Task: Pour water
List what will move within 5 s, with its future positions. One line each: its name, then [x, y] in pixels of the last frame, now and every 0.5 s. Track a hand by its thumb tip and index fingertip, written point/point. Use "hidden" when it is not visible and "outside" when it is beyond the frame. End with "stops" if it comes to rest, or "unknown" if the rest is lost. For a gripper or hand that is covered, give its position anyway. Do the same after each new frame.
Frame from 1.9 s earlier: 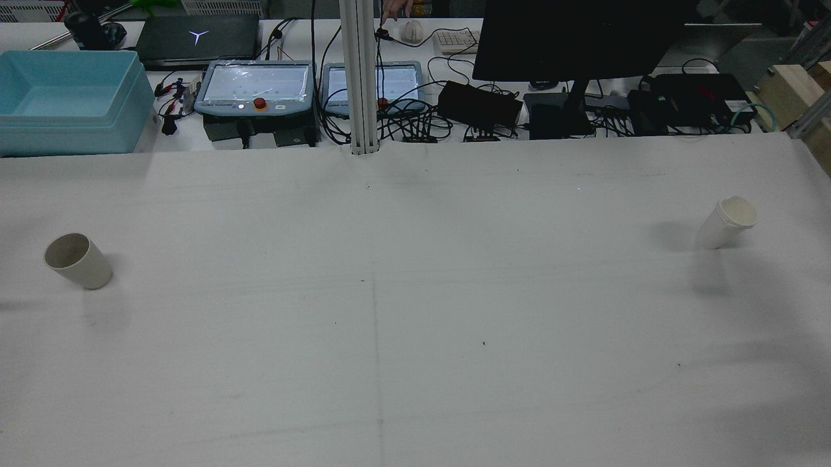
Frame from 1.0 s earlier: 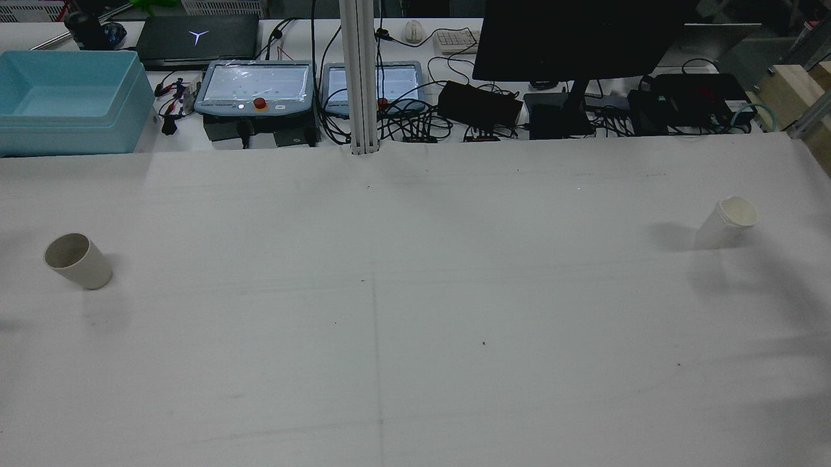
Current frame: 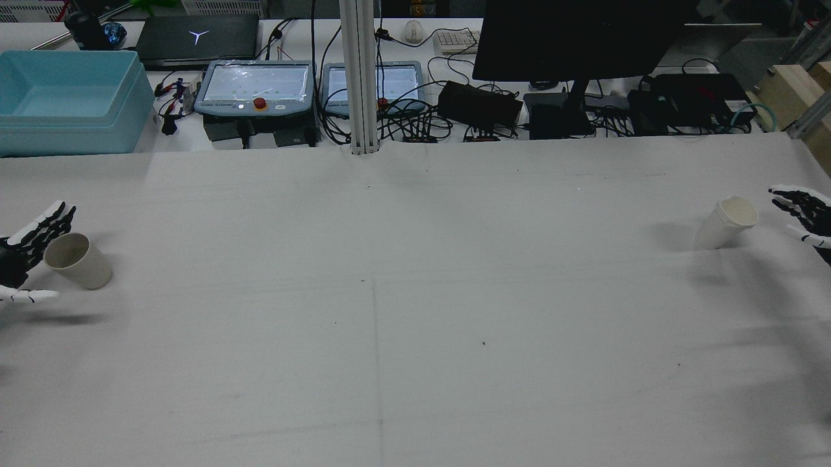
left robot hand: [58, 294]/[62, 201] [60, 292]/[69, 200] [43, 294]/[51, 195] [51, 290]/[49, 193] [59, 288]/[51, 192] [66, 286]/[57, 191] [73, 284]/[64, 191] [83, 287]/[74, 193] [94, 297]/[89, 206] [102, 293]/[96, 203] [112, 286]/[111, 226]
right robot hand: [787, 226]/[769, 189] [788, 228]/[770, 189] [789, 230]/[772, 191] [789, 231]/[773, 192] [789, 233]/[774, 192] [790, 234]/[774, 193] [791, 235]/[774, 194] [789, 235]/[775, 195] [791, 238]/[778, 195] [798, 242]/[786, 196] [801, 246]/[791, 197]

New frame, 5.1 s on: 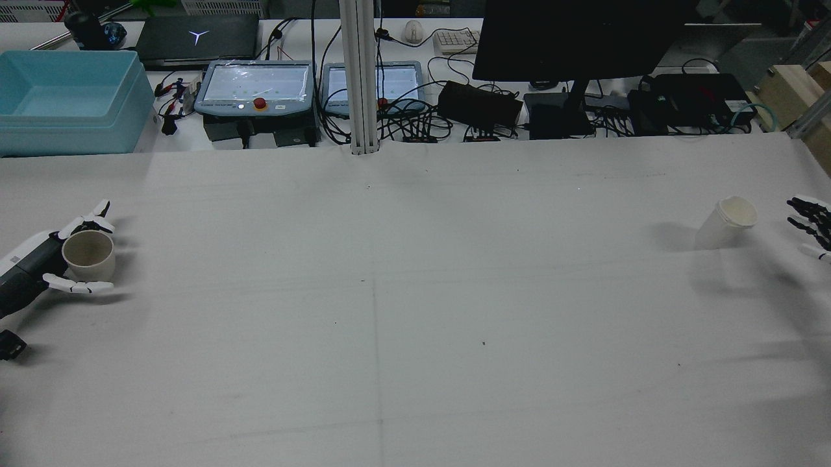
beige paper cup: [90, 256] [82, 259] [86, 252] [88, 239] [87, 223] [86, 206] [85, 200] [79, 197] [69, 191] [65, 188] [87, 187]
white paper cup stack: [726, 223] [726, 223] [726, 223] [726, 223] [726, 223] [726, 223] [726, 223] [726, 222] [720, 216] [723, 215] [731, 197]
left robot hand: [113, 285]/[113, 230] [109, 276]/[101, 238] [114, 267]/[105, 230] [115, 253]/[106, 216] [115, 235]/[106, 197] [114, 217]/[106, 178] [112, 211]/[105, 172] [108, 207]/[100, 168] [97, 201]/[88, 162] [94, 199]/[86, 159] [116, 199]/[108, 159]
right robot hand: [801, 246]/[792, 197] [803, 247]/[795, 197] [808, 247]/[801, 197] [799, 249]/[794, 198] [780, 252]/[777, 201] [760, 255]/[760, 203] [750, 249]/[752, 202] [734, 237]/[734, 192] [713, 222]/[711, 182] [710, 221]/[709, 192] [711, 199]/[718, 164]

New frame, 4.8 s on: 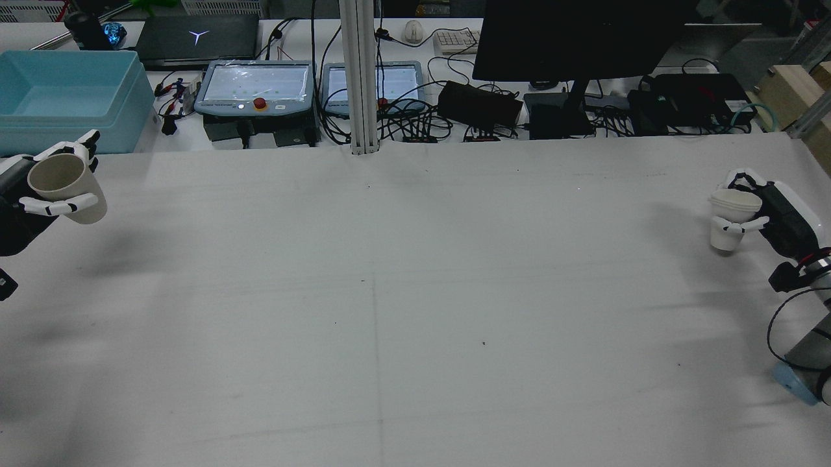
beige paper cup: [68, 187] [122, 187] [192, 188] [297, 203] [374, 226] [396, 229] [393, 218] [391, 206] [343, 196] [255, 185] [168, 175]
white paper cup stack: [732, 218] [729, 160] [722, 99] [695, 46] [633, 43] [555, 83] [520, 111] [485, 140] hidden hidden hidden
left robot hand: [96, 198]/[88, 158] [150, 200]/[143, 159] [218, 204]/[213, 160] [320, 224]/[318, 175] [392, 250]/[392, 200] [412, 253]/[412, 204] [409, 242]/[410, 192] [405, 230]/[408, 180] [359, 217]/[361, 169] [275, 203]/[276, 159] [191, 190]/[191, 149]
right robot hand: [714, 219]/[721, 185] [706, 162]/[713, 125] [694, 104]/[705, 62] [661, 52]/[680, 12] [598, 54]/[611, 15] [521, 101]/[528, 51] [489, 131]/[490, 81] [457, 161]/[453, 111] outside outside outside

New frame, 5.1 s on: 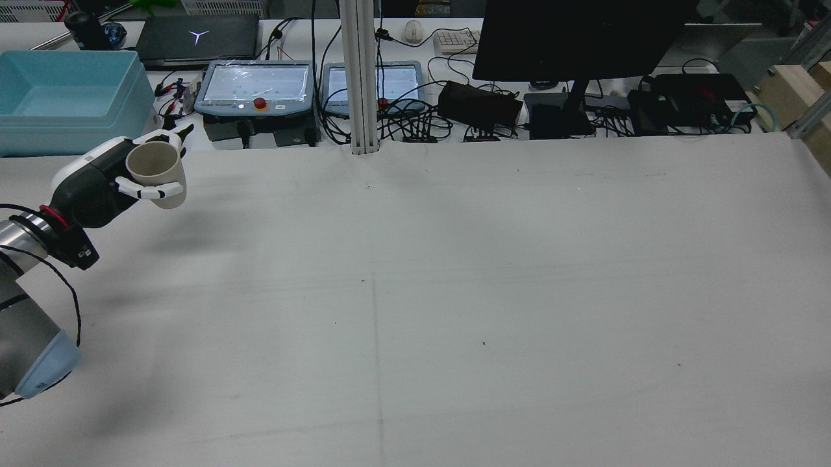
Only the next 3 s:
beige paper cup: [157, 174] [83, 199] [29, 222] [19, 236] [12, 245] [12, 253] [20, 268]
white paper cup stack: hidden hidden [805, 184] [757, 204] [710, 218] [699, 222] [699, 222]
left robot hand: [180, 188]/[180, 148] [108, 214]/[107, 173] [55, 237]/[52, 196] [43, 252]/[40, 212] [35, 261]/[31, 221] [32, 266]/[30, 227] [21, 277]/[37, 204]
right robot hand: outside outside [787, 183]/[783, 146] [756, 192]/[757, 141] [760, 184]/[754, 126] [758, 188]/[753, 122] [756, 191]/[753, 122]

